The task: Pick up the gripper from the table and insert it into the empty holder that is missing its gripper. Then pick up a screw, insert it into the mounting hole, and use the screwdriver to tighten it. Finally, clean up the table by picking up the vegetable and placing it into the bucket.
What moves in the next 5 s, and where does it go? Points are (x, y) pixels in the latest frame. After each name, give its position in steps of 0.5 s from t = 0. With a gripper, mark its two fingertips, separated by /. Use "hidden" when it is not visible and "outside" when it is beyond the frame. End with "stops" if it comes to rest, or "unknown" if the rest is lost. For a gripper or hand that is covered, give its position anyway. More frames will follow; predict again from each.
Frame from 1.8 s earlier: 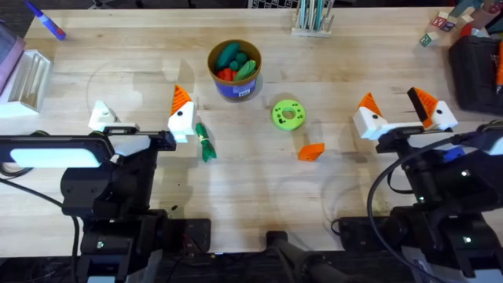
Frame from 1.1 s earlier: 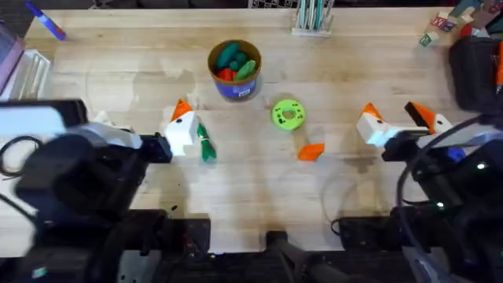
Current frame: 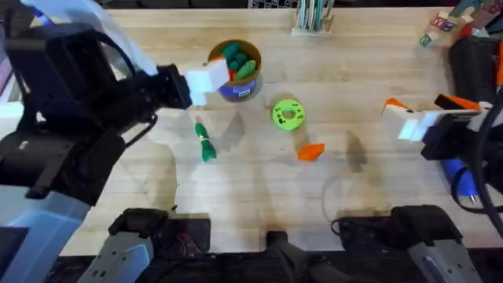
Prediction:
left gripper: (161, 63)/(223, 56) (161, 37)/(235, 35) (142, 62)/(223, 67) (138, 85)/(217, 92) (150, 98)/(220, 101) (156, 98)/(225, 105) (183, 104)/(245, 131) (202, 110)/(258, 150) (204, 111)/(259, 153) stops
right gripper: (387, 99)/(438, 97) (387, 99)/(438, 97) (387, 99)/(438, 97) (387, 99)/(438, 97) (387, 99)/(438, 97) (387, 99)/(438, 97) (374, 108)/(420, 101) (341, 139)/(373, 114) (318, 161)/(336, 124) (310, 163)/(320, 133) (309, 156)/(315, 141)

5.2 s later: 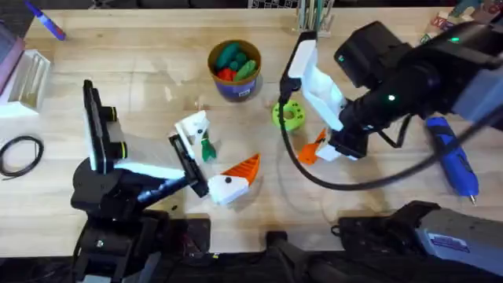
orange gripper finger: (310, 153) (270, 108) (232, 118) (224, 119) (223, 122) (220, 122) (213, 119) (204, 114) (197, 111) (198, 112) (201, 113)
left gripper: (204, 111)/(259, 153) (204, 111)/(259, 153) (204, 111)/(259, 153) (204, 111)/(259, 153) (205, 111)/(259, 153) (202, 110)/(258, 151) (196, 107)/(254, 144) (188, 105)/(248, 136) (182, 102)/(244, 129) (182, 102)/(244, 129) (186, 102)/(247, 133)
right gripper: (309, 153)/(314, 145) (266, 105)/(270, 112) (234, 114)/(237, 120) (235, 107)/(238, 115) (234, 109)/(238, 118) (229, 108)/(234, 117) (221, 103)/(225, 114) (211, 99)/(215, 109) (204, 95)/(207, 105) (204, 96)/(208, 106) (208, 97)/(212, 107)

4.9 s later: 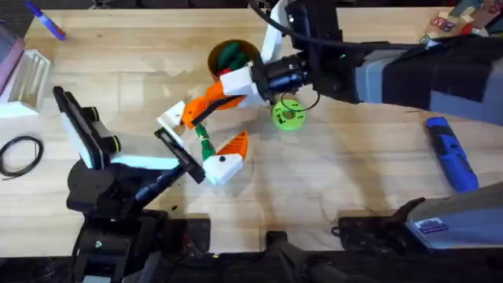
orange gripper finger: (199, 112) (211, 116) (214, 119) (214, 121) (204, 121) (198, 120) (200, 122) (211, 124) (217, 128) stops
left gripper: (183, 101)/(245, 130) (196, 105)/(255, 144) (198, 107)/(256, 146) (199, 108)/(256, 147) (194, 107)/(252, 141) (191, 106)/(251, 138) (193, 107)/(251, 140) (207, 110)/(260, 156) (239, 125)/(262, 164) (244, 126)/(263, 167) (244, 126)/(263, 167)
right gripper: (205, 96)/(209, 106) (219, 100)/(222, 111) (220, 104)/(224, 114) (219, 107)/(223, 117) (206, 108)/(210, 118) (196, 108)/(200, 119) (196, 110)/(200, 119) (200, 121)/(207, 130) (209, 112)/(219, 123) (271, 119)/(283, 123) (268, 127)/(280, 130)

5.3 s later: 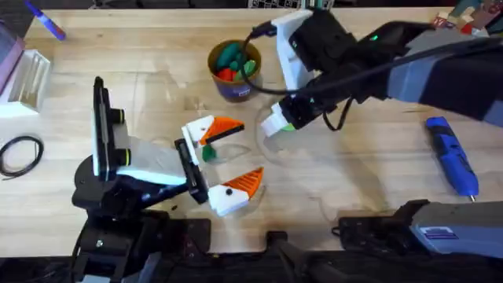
right gripper: (266, 132)/(278, 134) (262, 102)/(276, 109) (260, 103)/(268, 117) (237, 113)/(243, 127) (232, 122)/(237, 130) (231, 123)/(235, 130) (226, 121)/(230, 128) (221, 117)/(230, 131) (241, 108)/(252, 118) (265, 103)/(276, 107) (277, 120)/(285, 121)

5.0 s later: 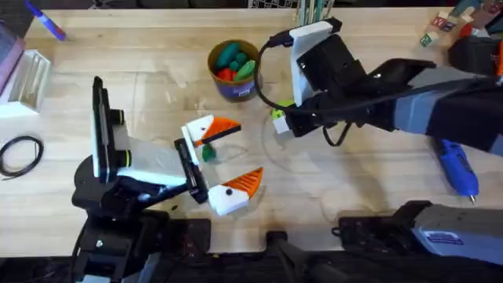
right gripper: (277, 120)/(285, 121) (276, 119)/(284, 119) (277, 117)/(283, 117) (277, 111)/(281, 111) (255, 94)/(259, 95) (214, 96)/(218, 97) (205, 118)/(209, 120) (204, 124)/(208, 125) stops

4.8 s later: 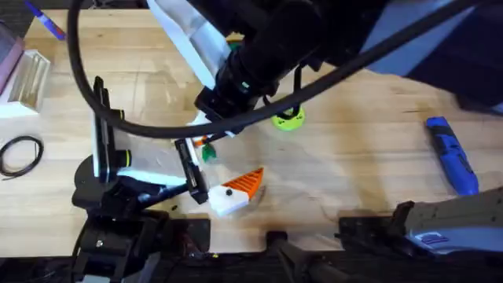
orange gripper finger: (218, 130) (218, 130) (218, 131) (219, 131) (219, 131) (219, 131) (219, 131) (219, 131) (219, 130) (221, 134) (229, 148)
small black screw: hidden hidden hidden hidden hidden hidden hidden hidden (203, 127) (204, 131) (211, 148)
left gripper: (240, 127)/(263, 167) (241, 127)/(263, 167) (241, 128)/(263, 168) (241, 128)/(264, 168) (241, 128)/(264, 168) (241, 128)/(264, 168) (241, 128)/(264, 168) (242, 128)/(264, 168) (242, 127)/(263, 167) (244, 131)/(261, 163) (251, 144)/(253, 147)
right gripper: (202, 126)/(206, 127) (202, 127)/(206, 128) (201, 128)/(205, 129) (201, 128)/(206, 130) (200, 128)/(209, 132) (199, 129)/(209, 134) (198, 130)/(208, 135) (236, 117)/(253, 106) (279, 112)/(304, 89) (334, 137)/(367, 111) (338, 134)/(374, 110)

